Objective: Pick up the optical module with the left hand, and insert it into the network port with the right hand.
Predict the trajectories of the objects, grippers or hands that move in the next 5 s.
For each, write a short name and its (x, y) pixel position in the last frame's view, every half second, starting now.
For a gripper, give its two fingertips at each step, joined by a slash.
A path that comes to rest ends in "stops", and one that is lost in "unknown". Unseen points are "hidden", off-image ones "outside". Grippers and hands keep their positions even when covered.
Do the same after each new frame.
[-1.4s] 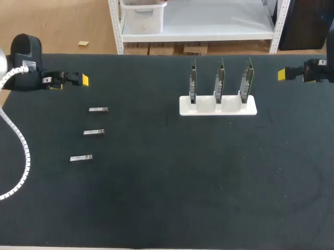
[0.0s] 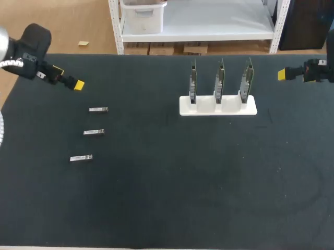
small silver optical module: (98, 109) (98, 109) (98, 109) (98, 109) (98, 109) (98, 110) (98, 106) (94, 79) (98, 29) (127, 15) (157, 22)
robot's left gripper: (62, 75)/(80, 86) (71, 78)/(81, 98) (85, 92)/(83, 113) (90, 98)/(88, 118) (92, 102)/(90, 121) (93, 105)/(92, 119) (91, 111)/(91, 114) (87, 81)/(88, 83) (92, 27)/(93, 28) (123, 18)/(123, 20) (157, 30)/(157, 32)

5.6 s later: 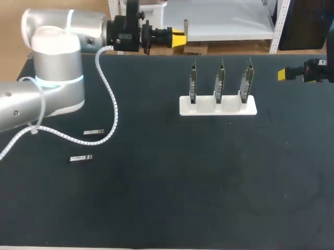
small silver optical module: (186, 31) (192, 37) (194, 44) (194, 50) (194, 53) stops
robot's left gripper: (185, 37)/(185, 39) (191, 44)/(192, 46) (193, 51)/(193, 53) (193, 56)/(193, 58) (193, 59)/(193, 61) stops
robot's right gripper: (281, 78)/(304, 80) (281, 78)/(304, 80) (281, 78)/(304, 80) (281, 78)/(304, 80) (281, 78)/(304, 80) (281, 78)/(304, 80) (281, 78)/(304, 80) (279, 59)/(301, 54) (251, 50)/(266, 36) (226, 55)/(229, 37) (215, 58)/(208, 41)

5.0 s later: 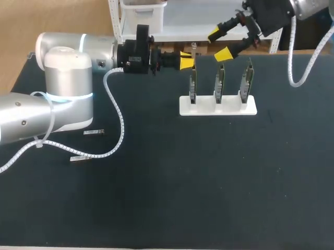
small silver optical module: (194, 54) (194, 54) (194, 54) (194, 54) (194, 54) (194, 54) (194, 55) (194, 56) (194, 57) (196, 59) (198, 60)
robot's left gripper: (193, 60)/(193, 62) (193, 60)/(193, 62) (193, 60)/(193, 62) (193, 60)/(193, 62) (193, 60)/(193, 62) (193, 60)/(193, 62) (193, 61)/(193, 63) (193, 57)/(193, 71) (189, 55)/(191, 75) (180, 57)/(182, 77) (182, 58)/(182, 77)
robot's right gripper: (215, 58)/(208, 41) (205, 55)/(197, 40) (198, 57)/(194, 41) (196, 59)/(192, 42) (193, 59)/(190, 43) (191, 54)/(191, 47) (191, 52)/(191, 50) (192, 52)/(191, 50) (193, 54)/(192, 51) (194, 55)/(194, 53) (197, 57)/(197, 54)

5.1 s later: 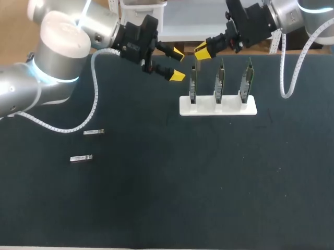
robot's left gripper: (182, 59)/(183, 77) (183, 61)/(183, 79) (183, 66)/(183, 83) (183, 67)/(182, 85) stops
robot's right gripper: (197, 57)/(197, 54) (197, 56)/(197, 54) (198, 57)/(198, 54) (197, 57)/(197, 54) (197, 57)/(197, 54) (197, 55)/(197, 52) (194, 50)/(194, 47) (192, 54)/(192, 51) stops

